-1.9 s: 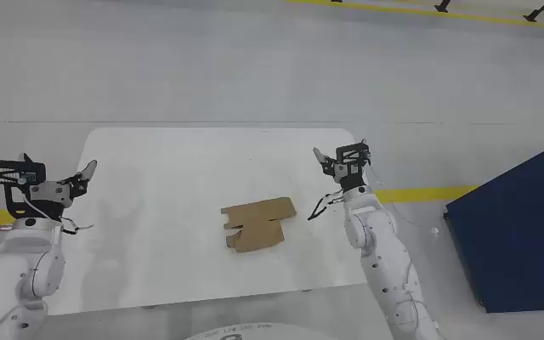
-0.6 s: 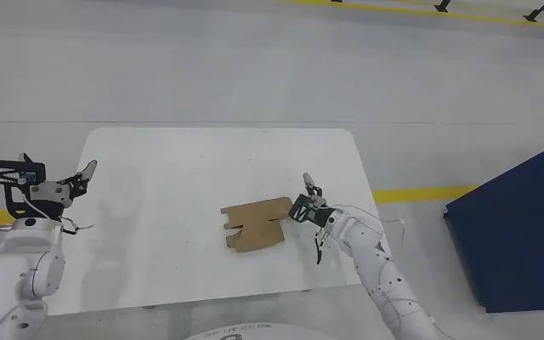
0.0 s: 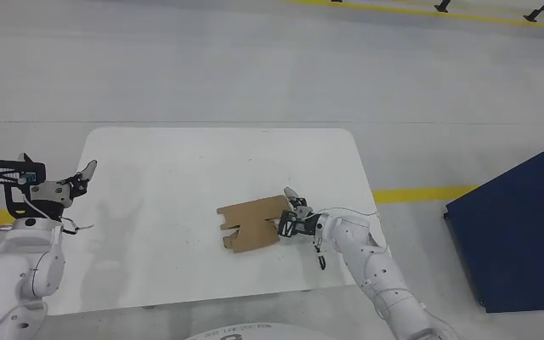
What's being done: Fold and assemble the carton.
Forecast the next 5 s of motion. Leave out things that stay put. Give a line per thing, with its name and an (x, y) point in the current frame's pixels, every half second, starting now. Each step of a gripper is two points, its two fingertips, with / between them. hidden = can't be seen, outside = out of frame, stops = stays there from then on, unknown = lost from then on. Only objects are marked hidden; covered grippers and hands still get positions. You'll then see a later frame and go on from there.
brown cardboard carton: (252, 223) (236, 219) (239, 205) (242, 193) (243, 193) (221, 206) (202, 190) (188, 203) (190, 218) (201, 192) (212, 165)
robot's right gripper: (273, 232)/(284, 190) (255, 237)/(260, 201) (252, 208)/(252, 208) (271, 192)/(271, 192) (274, 192)/(274, 192) (243, 216)/(243, 216) (225, 205)/(225, 205) (209, 230)/(209, 229) (221, 246)/(220, 246) (232, 207)/(231, 207) (238, 190)/(237, 190)

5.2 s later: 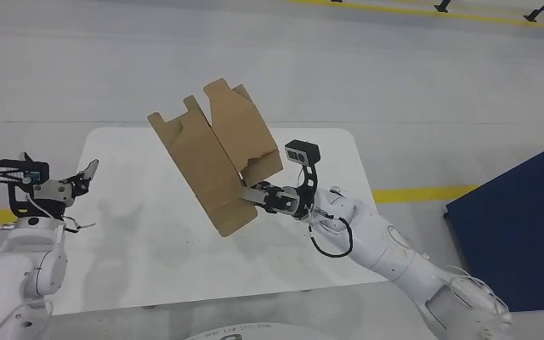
brown cardboard carton: (217, 155) (215, 153) (214, 152) (208, 145) (209, 145) (209, 146) (210, 144) (211, 143) (206, 142) (197, 138) (189, 127)
robot's left gripper: (26, 155)/(101, 162) (115, 159)/(151, 183) (150, 172)/(168, 197) (147, 175)/(167, 201) (168, 183)/(179, 204) (166, 181)/(178, 203) (165, 176)/(177, 197) (170, 166)/(153, 176) (177, 162)/(147, 169) (188, 153)/(174, 157) (175, 146)/(174, 146)
robot's right gripper: (238, 190)/(237, 190) (238, 190)/(237, 190) (232, 182)/(232, 182) (228, 177)/(227, 176) (227, 171)/(226, 171) (227, 171)/(227, 171) (227, 173)/(226, 172) (234, 171)/(234, 171) (220, 168)/(219, 168) (213, 169)/(212, 169) (206, 173)/(206, 173)

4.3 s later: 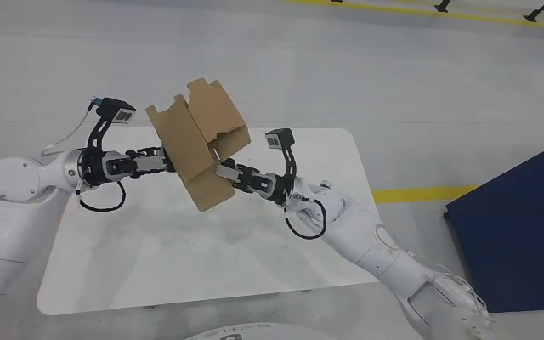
brown cardboard carton: (200, 142) (192, 131) (185, 121) (191, 125) (182, 116) (197, 123) (216, 124) (206, 123) (193, 122) (197, 135) (203, 150)
robot's left gripper: (184, 155)/(162, 163) (182, 149)/(179, 150) (148, 129)/(148, 130) (190, 145)/(190, 145) (174, 128)/(175, 129) (197, 137)/(198, 137) (218, 136)/(218, 136) (211, 137)/(211, 137) (185, 130)/(185, 131) (184, 136)/(184, 137) (191, 159)/(191, 160)
robot's right gripper: (214, 168)/(214, 168) (208, 173)/(208, 173) (253, 145)/(238, 142) (327, 145)/(290, 134) (327, 145)/(289, 134) (327, 145)/(289, 134) (327, 145)/(289, 134) (327, 145)/(289, 134) (327, 145)/(289, 134) (327, 145)/(289, 134) (319, 145)/(284, 136)

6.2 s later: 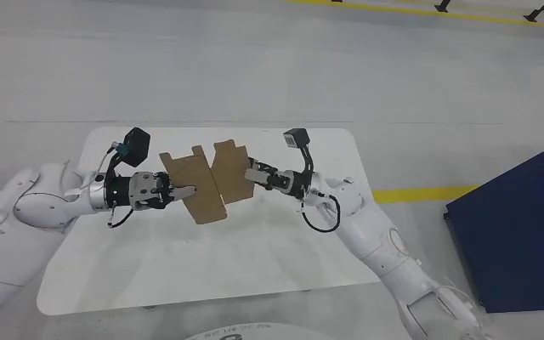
brown cardboard carton: (210, 180) (211, 179) (229, 139) (234, 113) (231, 102) (227, 92) (224, 82) (218, 86) (212, 90) (206, 91) (194, 99)
robot's left gripper: (199, 188)/(199, 189) (201, 189)/(201, 190) (180, 154)/(181, 176) (140, 125)/(165, 163) (161, 148)/(170, 176) (193, 169)/(153, 138) (208, 165)/(191, 150) (214, 142)/(201, 133) (216, 127)/(208, 120) (211, 120)/(211, 120) (198, 123)/(198, 123)
robot's right gripper: (249, 175)/(238, 166) (240, 175)/(236, 172) (252, 146)/(252, 146) (257, 116)/(257, 116) (261, 99)/(261, 99) (239, 97)/(239, 97) (243, 94)/(243, 94) (230, 101)/(230, 101) (223, 106)/(223, 106) (222, 107)/(222, 107) (242, 102)/(246, 100)

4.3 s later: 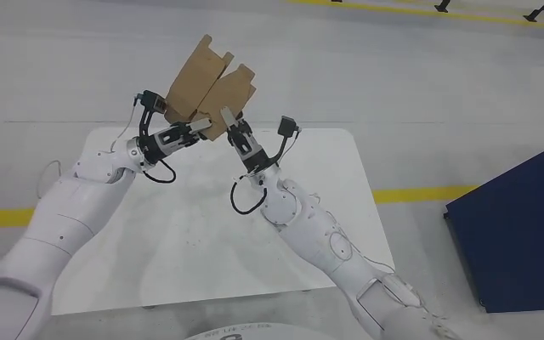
brown cardboard carton: (209, 92) (201, 90) (182, 112) (188, 139) (190, 144) (190, 145) (190, 144) (190, 140) (190, 140) (188, 139) (186, 138)
robot's left gripper: (213, 122)/(213, 121) (204, 121)/(204, 120) (189, 136)/(189, 136) (190, 160)/(191, 160) (192, 166)/(192, 166) (194, 168)/(194, 168) (194, 167)/(194, 168) (192, 162)/(193, 162) stops
robot's right gripper: (223, 106)/(223, 106) (227, 105)/(231, 103) (266, 100)/(267, 97) (241, 117)/(248, 108) (229, 131)/(243, 118) (220, 141)/(236, 125) (227, 129)/(242, 118) (229, 144)/(235, 130) (221, 142)/(227, 130) (231, 127)/(232, 123) (230, 123)/(228, 124)

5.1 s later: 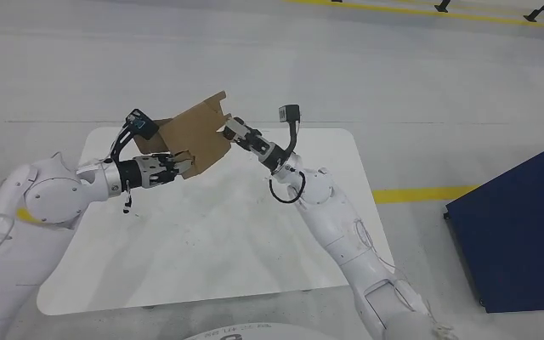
brown cardboard carton: (186, 138) (187, 137) (188, 137) (175, 134) (189, 144) (191, 145) (187, 139) (194, 141) (201, 150) (209, 157) (212, 158)
robot's left gripper: (194, 162)/(194, 163) (195, 163)/(196, 163) (194, 162)/(194, 163) (183, 157)/(184, 157) (195, 162)/(196, 162) (194, 162)/(195, 162) (190, 156)/(190, 156) (190, 158)/(191, 158) (190, 159)/(190, 160) (193, 161)/(193, 161) (188, 154)/(189, 154)
robot's right gripper: (230, 122)/(227, 124) (229, 117)/(222, 122) (243, 116)/(231, 120) (242, 123)/(226, 125) (235, 104)/(218, 114) (215, 106)/(212, 123) (218, 106)/(216, 122) (239, 93)/(226, 109) (209, 113)/(213, 127) (205, 118)/(213, 131) (221, 120)/(219, 129)

